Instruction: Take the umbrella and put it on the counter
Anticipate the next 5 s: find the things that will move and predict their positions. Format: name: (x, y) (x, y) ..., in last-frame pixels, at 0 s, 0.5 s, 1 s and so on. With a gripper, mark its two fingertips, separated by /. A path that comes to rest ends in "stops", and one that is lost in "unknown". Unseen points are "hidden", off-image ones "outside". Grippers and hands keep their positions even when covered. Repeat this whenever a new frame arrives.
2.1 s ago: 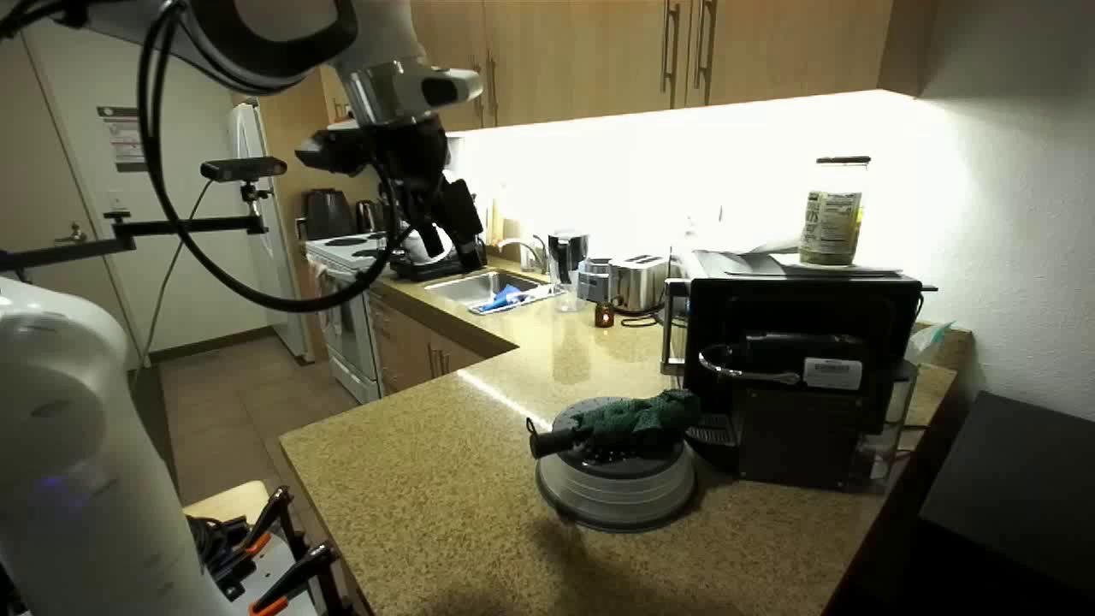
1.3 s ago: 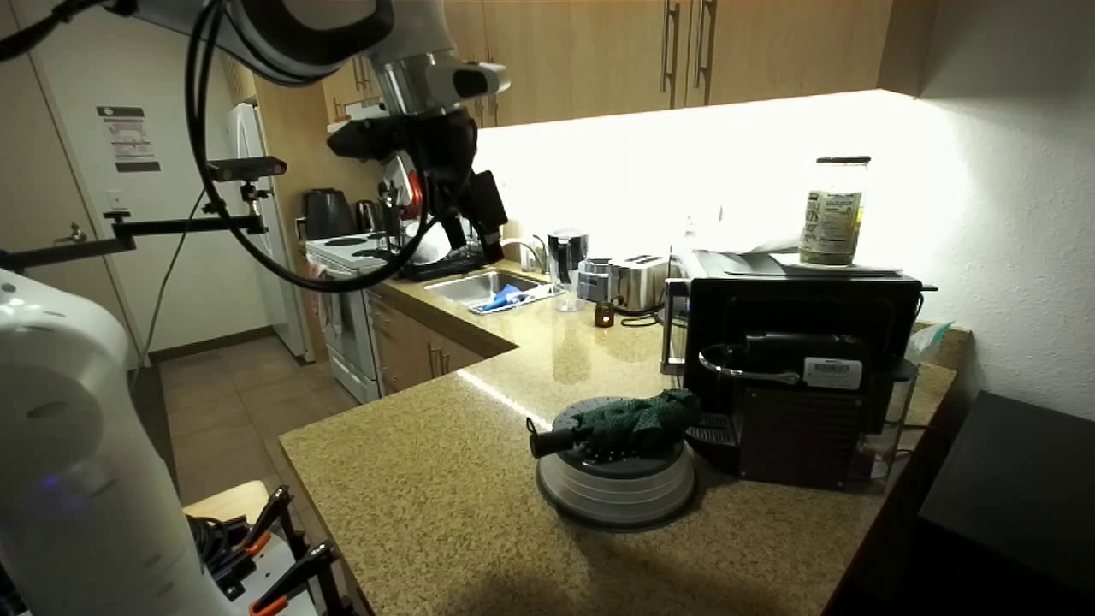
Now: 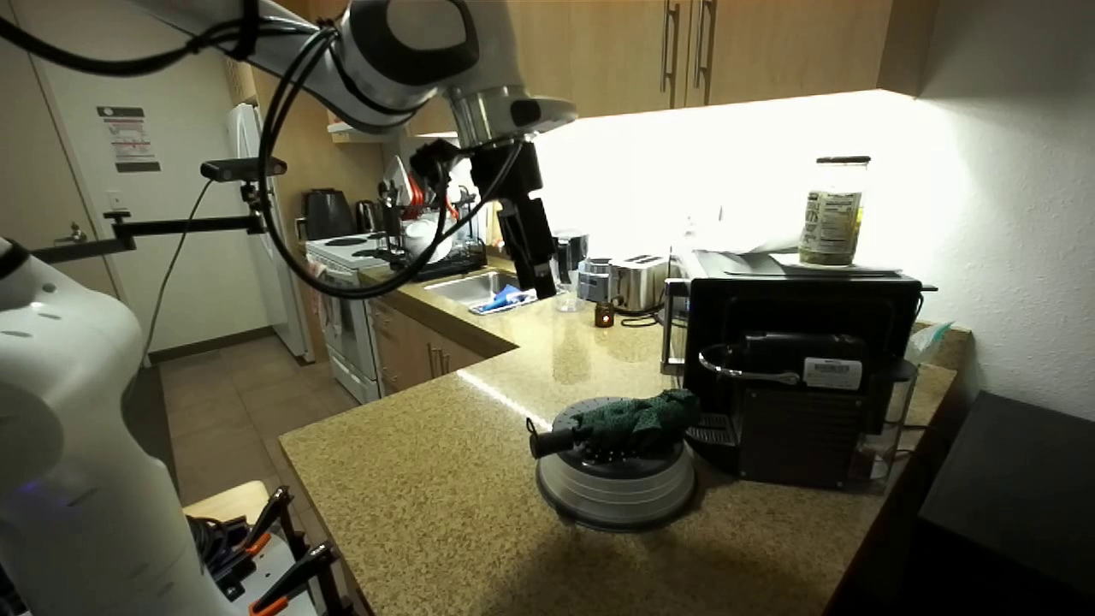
gripper: (547, 296)/(531, 289) (542, 320)/(527, 309) (548, 334)/(530, 320) (567, 367)/(543, 350) (592, 397)/(563, 377) (614, 403)/(578, 382) (613, 398)/(577, 378) (613, 398)/(577, 378) (613, 415)/(577, 393) (622, 424)/(588, 401) (628, 430)/(598, 402)

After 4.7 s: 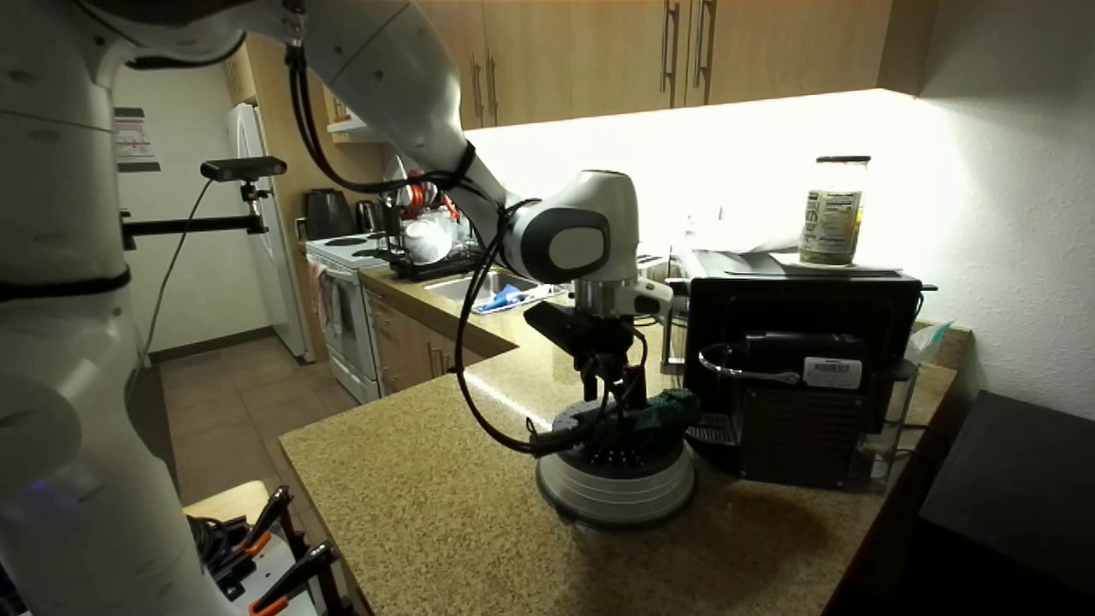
green folded umbrella: (623, 423) (623, 423) (624, 426) (627, 427) (629, 423) (619, 393) (594, 359) (589, 332) (609, 300) (623, 267) (629, 239)
gripper: (624, 428)/(592, 402) (633, 429)/(603, 402) (645, 448)/(613, 420) (640, 455)/(621, 438) (637, 455)/(624, 442) (634, 419)/(619, 410) (602, 372)/(586, 366) (600, 355)/(583, 351) (628, 316)/(609, 315) (642, 287)/(622, 287) (646, 260)/(625, 261)

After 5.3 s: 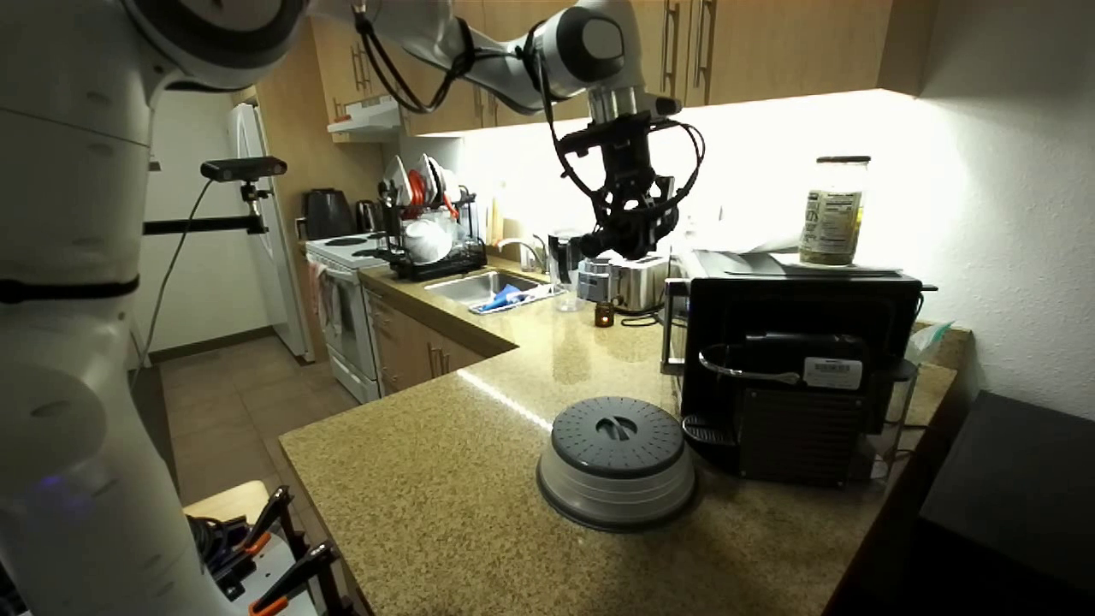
green folded umbrella: (633, 226) (654, 203) (671, 197) (686, 199) (694, 209) (692, 222) (690, 232) (690, 240) (672, 257) (643, 281) (622, 299)
gripper: (651, 245)/(630, 247) (671, 217)/(651, 221) (690, 212)/(670, 217) (709, 210)/(689, 215) (714, 221)/(694, 225) (710, 239)/(690, 243) (707, 251)/(687, 253) (707, 258)/(687, 260) (696, 267)/(676, 269) (654, 300)/(635, 300) (633, 320)/(613, 319)

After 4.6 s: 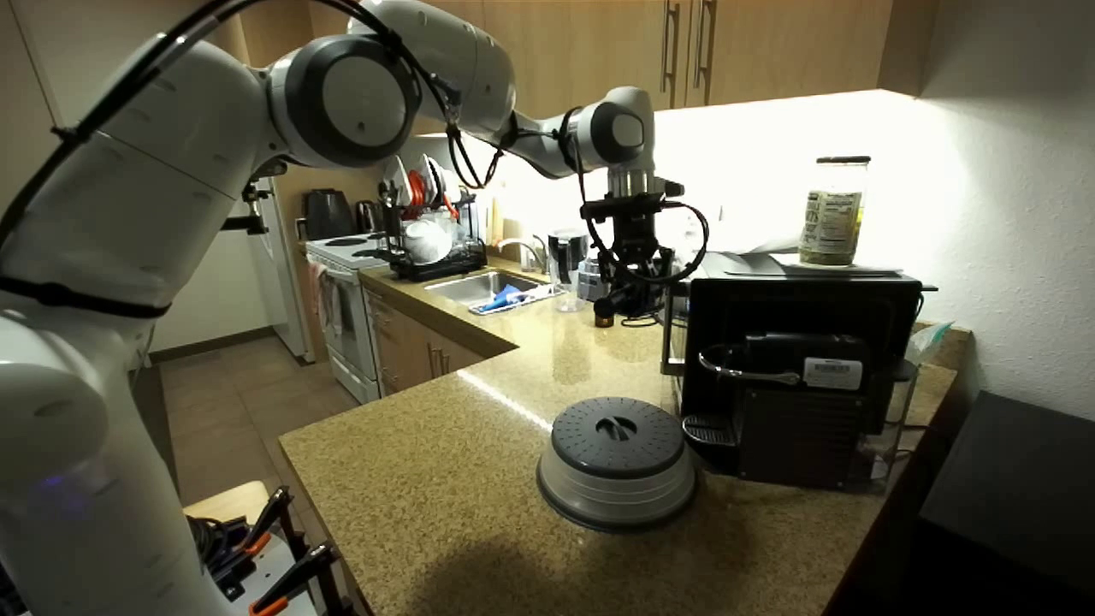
green folded umbrella: (637, 286) (619, 302) (595, 313) (563, 320) (547, 332) (572, 346) (586, 366) (575, 370) (550, 361) (536, 358) (531, 359)
gripper: (649, 304)/(630, 304) (630, 323)/(611, 322) (607, 330)/(589, 329) (571, 336)/(553, 334) (550, 351)/(532, 348) (583, 364)/(565, 360) (612, 391)/(593, 385) (588, 391)/(571, 386) (564, 378)/(547, 374) (546, 376)/(529, 372) (547, 376)/(531, 373)

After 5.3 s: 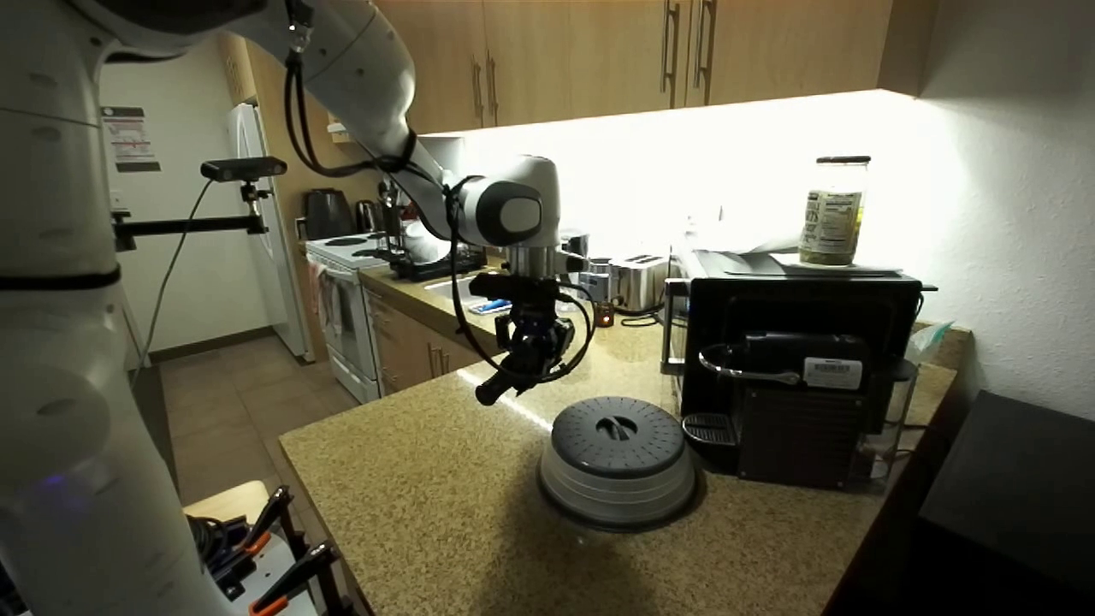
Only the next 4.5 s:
green folded umbrella: (527, 359) (522, 379) (549, 411) (550, 416) stops
gripper: (541, 377)/(525, 373) (534, 394)/(518, 391) (557, 427)/(542, 423) (561, 428)/(545, 423) (565, 429)/(539, 421) (566, 395)/(526, 384) (577, 373)/(537, 357) (594, 389)/(556, 365) (600, 372)/(565, 347) (583, 357)/(551, 331)

